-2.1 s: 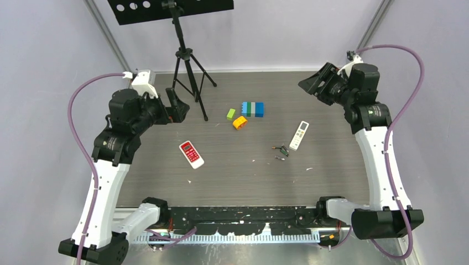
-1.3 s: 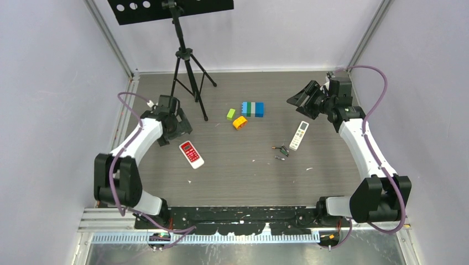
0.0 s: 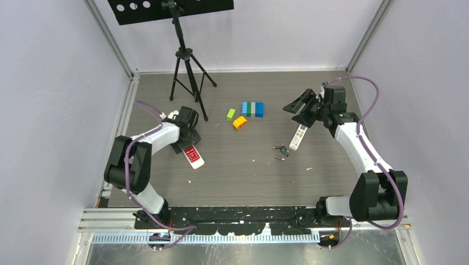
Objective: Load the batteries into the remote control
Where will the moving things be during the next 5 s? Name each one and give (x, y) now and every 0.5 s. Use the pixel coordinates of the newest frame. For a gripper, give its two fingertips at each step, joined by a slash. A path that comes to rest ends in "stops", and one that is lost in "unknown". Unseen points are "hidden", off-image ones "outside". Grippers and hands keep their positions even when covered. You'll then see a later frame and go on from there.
red and white remote control: (191, 154) (203, 152) (218, 130) (223, 123) (223, 123) (220, 127) (214, 128) (214, 118) stops
white battery cover: hidden hidden (226, 135) (226, 136) (226, 137) hidden hidden (223, 129) (227, 133) (231, 138) (234, 144)
robot's left gripper: (182, 150)/(195, 142) (195, 146)/(205, 141) (216, 114)/(222, 111) (222, 107)/(226, 103) (214, 114)/(224, 109) (216, 124)/(223, 119) (212, 120)/(214, 119) (210, 106)/(211, 105) (209, 104)/(210, 103) (210, 106)/(210, 105) (203, 109)/(204, 107)
robot's right gripper: (285, 109)/(293, 118) (265, 115)/(274, 121) (231, 120)/(238, 126) (217, 125)/(218, 128) (216, 131)/(222, 129) (219, 140)/(229, 132) (217, 141)/(233, 131) (227, 121)/(235, 126) (219, 121)/(220, 123) (222, 125)/(222, 125) (222, 126)/(223, 130)

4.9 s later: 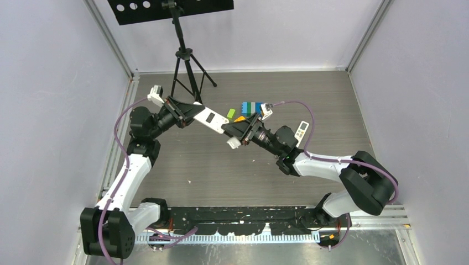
red and white remote control: (211, 119) (211, 125) (210, 132) (212, 129) (212, 129) (211, 137) (211, 138) (207, 134) (206, 131) stops
white battery cover: (234, 143) (235, 155) (236, 168) stops
robot's left gripper: (204, 108)/(204, 106) (199, 116)/(200, 114) (207, 122)/(208, 121) (210, 117)/(211, 117) (212, 121)/(213, 122) (213, 128)/(214, 128) (213, 135)/(214, 135) (204, 130)/(206, 130) stops
robot's right gripper: (222, 126)/(222, 129) (223, 130)/(226, 135) (223, 142)/(231, 143) (221, 138)/(221, 139) (223, 135)/(223, 134) (222, 139)/(223, 139) (223, 141)/(224, 141) (242, 126)/(252, 126) (275, 148)/(284, 150) (274, 153)/(281, 158) (278, 153)/(284, 158)

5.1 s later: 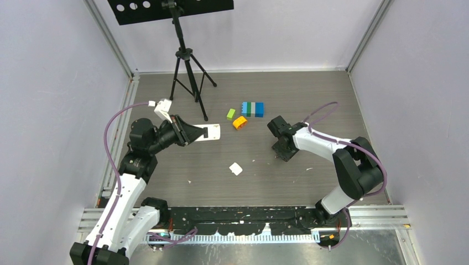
red and white remote control: (203, 132) (210, 135) (217, 134) (221, 129) (222, 128) (222, 125) (221, 123) (221, 121) (221, 119) (221, 117) (221, 115)
small dark battery: (279, 158) (278, 158) (270, 151) (248, 133) (235, 128) (236, 126) hidden hidden hidden hidden hidden
robot's left gripper: (202, 129)/(204, 129) (203, 129)/(205, 129) (218, 131)/(220, 131) (221, 125)/(223, 125) (222, 124)/(223, 124) (222, 121)/(223, 120) (222, 119)/(223, 118) (222, 118)/(223, 118) (222, 114)/(222, 113) (220, 111)/(221, 110) (221, 110)/(221, 109)
robot's right gripper: (279, 152)/(284, 158) (281, 156)/(283, 158) (271, 153)/(272, 153) (250, 123)/(251, 123) (235, 122)/(236, 121) (236, 117)/(237, 117) (234, 118)/(237, 117) (231, 115)/(243, 113) (239, 106)/(254, 113) (230, 102)/(237, 116) (228, 101)/(231, 113)

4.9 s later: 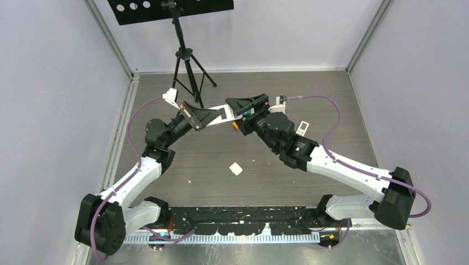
red and white remote control: (221, 115) (221, 114) (221, 114) (219, 113) (220, 116) (218, 125) (217, 132) (218, 136) (218, 138) stops
small dark battery: hidden hidden hidden hidden (232, 114) (228, 123) (227, 131) (228, 136) (228, 138) stops
robot's left gripper: (221, 111)/(221, 110) (220, 110)/(221, 110) (220, 110)/(220, 111) (217, 111)/(217, 110) (217, 112)/(217, 111) (214, 123)/(215, 122) (214, 129)/(216, 129) (216, 133)/(218, 133) stops
robot's right gripper: (227, 100)/(232, 114) (230, 101)/(231, 112) (229, 103)/(230, 112) (228, 103)/(228, 110) (227, 97)/(228, 110) (259, 105)/(270, 113) (269, 140)/(277, 143) (270, 145)/(277, 149) (269, 144)/(276, 152) (274, 144)/(279, 151) (272, 145)/(273, 146)

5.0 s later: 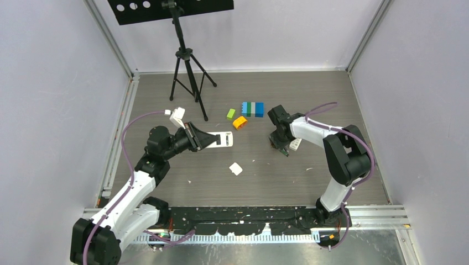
red and white remote control: (216, 140) (217, 141) (218, 141) (219, 142) (228, 145) stops
small dark battery: (227, 140) (228, 141) (229, 141) (230, 142) (239, 147) stops
small dark battery: (277, 148) hidden hidden hidden hidden hidden (243, 148) stops
robot's left gripper: (215, 136)/(217, 136) (216, 137)/(218, 137) (217, 138)/(218, 137) (218, 138)/(219, 138) (227, 142)/(229, 141) stops
robot's right gripper: (273, 145)/(274, 147) (267, 157)/(267, 157) (271, 163)/(276, 164) (272, 162)/(272, 162) (252, 144)/(252, 144) (244, 149)/(244, 149) (242, 149)/(246, 150) (240, 145)/(248, 148) (243, 145)/(245, 146) (243, 148)/(243, 148) (243, 150)/(243, 151)

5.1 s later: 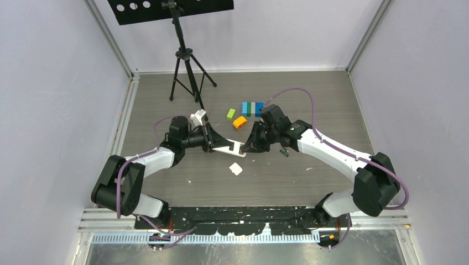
red and white remote control: (229, 147) (229, 146) (229, 146) (229, 146) (229, 147) (229, 147) (229, 153) (227, 163) (225, 167) (223, 170) (223, 172)
small dark battery: (240, 149) (240, 149) (240, 149) (240, 149) (240, 149) (240, 149) (240, 156) (238, 168) hidden hidden hidden
small dark battery: (243, 150) (243, 149) (243, 149) (243, 149) (243, 150) (243, 150) (242, 157) (241, 169) hidden hidden hidden
robot's left gripper: (230, 144)/(231, 143) (230, 144)/(231, 142) (230, 144)/(231, 142) (230, 144)/(231, 143) (230, 144)/(231, 143) (230, 144)/(231, 143) (229, 154)/(230, 152) (227, 162)/(229, 160) (226, 169)/(227, 167) stops
robot's right gripper: (243, 150)/(244, 151) (241, 148)/(245, 150) (240, 149)/(241, 149) (242, 147)/(243, 147) (243, 154)/(244, 154) (242, 152)/(247, 155) (242, 143)/(257, 147) (242, 164)/(254, 163) (234, 177)/(243, 172) (234, 182)/(242, 177) (235, 182)/(240, 179)

